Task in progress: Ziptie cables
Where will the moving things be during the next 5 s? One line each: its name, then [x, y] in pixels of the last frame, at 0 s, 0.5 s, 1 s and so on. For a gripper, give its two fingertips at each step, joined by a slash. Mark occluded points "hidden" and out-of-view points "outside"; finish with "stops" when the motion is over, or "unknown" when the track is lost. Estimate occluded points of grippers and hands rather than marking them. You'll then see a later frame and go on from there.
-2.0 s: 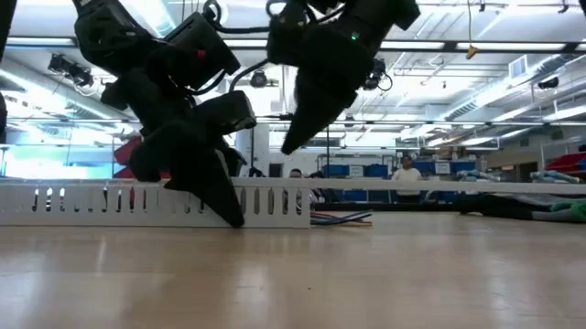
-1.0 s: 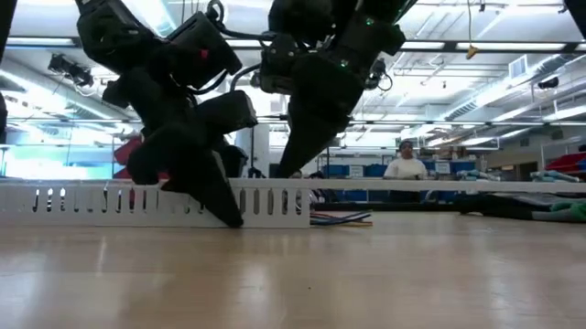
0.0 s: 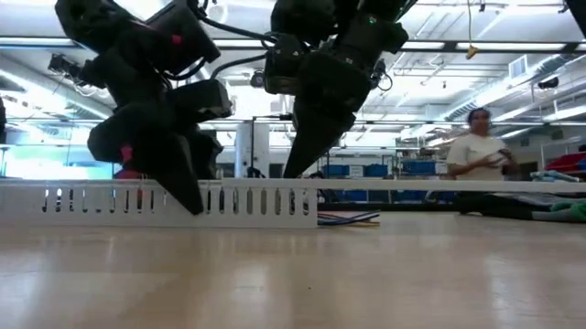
long white duct cover: [407, 185] [407, 185] [406, 185] [405, 185] [405, 185] [404, 185] [403, 185] [402, 185] [399, 184] [395, 184] [393, 184]
left gripper: [198, 214]/[211, 207] [199, 214]/[212, 207] [202, 212]/[215, 205] [218, 205]/[230, 199] [215, 206]/[225, 198] [214, 207]/[223, 198] [202, 213]/[212, 203] [187, 221]/[199, 209] [185, 222]/[196, 210] [191, 219]/[202, 208] [194, 217]/[205, 207]
right gripper: [285, 178]/[291, 178] [283, 178]/[289, 178] [277, 178]/[282, 178] [273, 178]/[279, 178] [273, 178]/[278, 178] [272, 178]/[278, 178] [269, 178]/[275, 178] [266, 178]/[272, 178] [262, 174]/[268, 174] [258, 166]/[264, 168] [266, 164]/[272, 166]

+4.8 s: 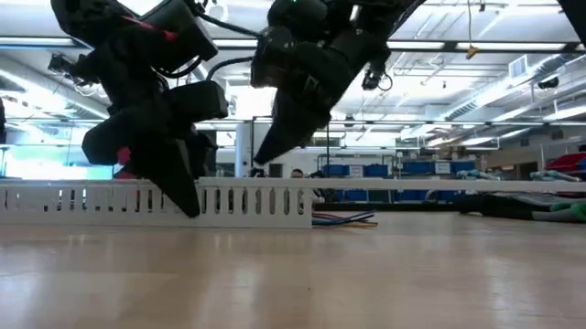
right gripper: [255, 162]/[261, 164] [283, 166]/[288, 168] [264, 162]/[269, 164] [250, 174]/[258, 175] [242, 175]/[250, 176] [234, 176]/[243, 177] [231, 176]/[240, 177] [229, 176]/[238, 177] [230, 175]/[239, 176] [241, 169]/[247, 171] [236, 174]/[243, 175]

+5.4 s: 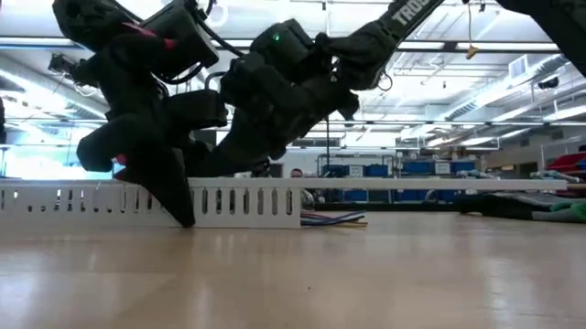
white slotted cable duct: [138, 205] [144, 205] [141, 205] [141, 205] [145, 205] [145, 205] [147, 204] [156, 200] [161, 199] [164, 202] [166, 202]
long white duct cover: [377, 184] [379, 183] [378, 184] [374, 184] [373, 184] [373, 184] [373, 184] [371, 183] [356, 184] [340, 183] [333, 183]
bundle of coloured cables: [195, 213] [201, 213] [198, 213] [199, 213] [203, 213] [203, 213] [205, 212] [211, 209] [214, 209] [219, 211] [221, 211]
left gripper: [190, 227]/[204, 213] [196, 227]/[211, 213] [197, 223]/[209, 211] [180, 217]/[195, 207] [147, 215]/[168, 205] [139, 220]/[157, 209] [144, 220]/[160, 209] [156, 216]/[171, 205] [164, 215]/[179, 205] [171, 218]/[184, 207] [177, 218]/[188, 207]
right gripper: [190, 175]/[201, 176] [243, 173]/[251, 175] [241, 175]/[249, 177] [221, 176]/[230, 178] [224, 177]/[234, 178] [222, 176]/[232, 178] [220, 169]/[228, 172] [237, 154]/[244, 158] [245, 174]/[255, 176] [247, 170]/[256, 172] [266, 169]/[273, 171]

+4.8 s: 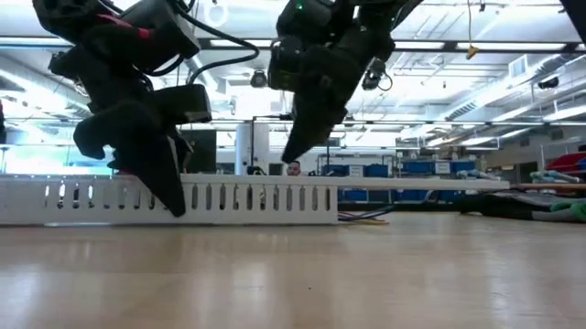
white slotted cable duct: [168, 200] [164, 204] [165, 204] [165, 204] [166, 204] [167, 204] [170, 203] [171, 203] [176, 204] [181, 204] [184, 204]
long white duct cover: [342, 182] [326, 185] [328, 185] [319, 185] [316, 185] [319, 184] [324, 184] [303, 184] [313, 184] [318, 184] [320, 184]
bundle of coloured cables: [223, 209] [218, 212] [220, 212] [220, 212] [220, 212] [222, 212] [225, 212] [227, 212] [235, 212] [244, 212] [248, 212]
left gripper: [179, 216]/[190, 205] [175, 218]/[187, 208] [169, 214]/[183, 206] [118, 220]/[141, 210] [96, 222]/[120, 211] [100, 223]/[120, 211] [109, 223]/[125, 211] [118, 223]/[131, 210] [150, 198]/[167, 190] [116, 213]/[140, 203] [94, 226]/[116, 212]
right gripper: [282, 160]/[287, 163] [244, 177]/[253, 179] [224, 177]/[234, 179] [224, 177]/[234, 178] [224, 177]/[234, 178] [230, 177]/[240, 178] [240, 177]/[250, 178] [223, 175]/[233, 178] [216, 174]/[226, 177] [222, 176]/[232, 178] [227, 176]/[237, 178]

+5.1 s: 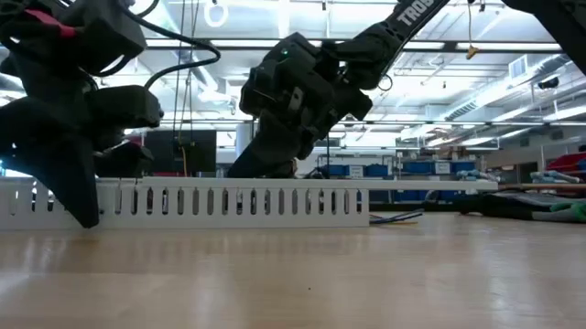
white slotted cable duct: [184, 204] [187, 204] [186, 204] [179, 204] [171, 204] [175, 204] [178, 203] [181, 201] [190, 192] [195, 189] [193, 201]
long white duct cover: [320, 184] [326, 184] [325, 184] [315, 184] [305, 184] [321, 184] [318, 184] [315, 183] [310, 175] [303, 172] [314, 186]
bundle of coloured cables: [249, 212] [252, 212] [250, 212] [241, 212] [229, 212] [234, 212] [239, 211] [244, 210] [244, 201] [238, 198] [244, 209]
left gripper: [91, 228]/[113, 213] [97, 228]/[115, 214] [105, 227]/[121, 213] [113, 223]/[129, 211] [117, 221]/[134, 209] [100, 226]/[120, 212] [107, 225]/[124, 211] [114, 224]/[128, 210] [148, 212]/[156, 200] [181, 207]/[185, 197] [184, 216]/[188, 205]
right gripper: [227, 176]/[237, 178] [232, 168]/[239, 172] [229, 162]/[236, 166] [231, 175]/[239, 178] [222, 174]/[232, 178] [246, 177]/[255, 179] [233, 174]/[243, 177] [221, 172]/[230, 175] [237, 142]/[243, 145] [262, 146]/[266, 149] [255, 161]/[261, 164]

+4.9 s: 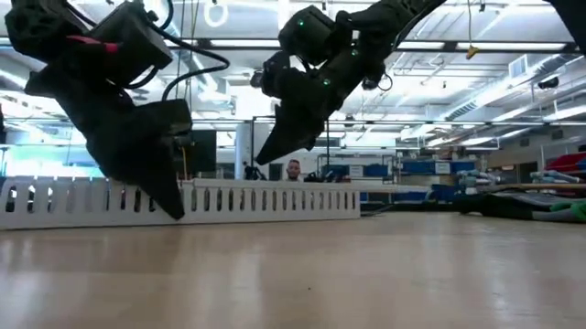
left gripper: [179, 219]/[184, 208] [201, 200]/[203, 192] [190, 204]/[193, 195] [161, 188]/[170, 181] [132, 172]/[147, 167] [124, 160]/[139, 157] [129, 151]/[139, 148] [134, 143]/[140, 140] [123, 152]/[128, 148] [106, 178]/[116, 170] [89, 207]/[106, 194]
right gripper: [255, 161]/[261, 164] [255, 161]/[261, 164] [255, 162]/[262, 165] [257, 162]/[263, 166] [259, 163]/[264, 166] [259, 162]/[264, 166] [259, 161]/[264, 164] [258, 160]/[263, 163] [266, 169]/[271, 172] [263, 166]/[268, 170] [257, 160]/[262, 164]

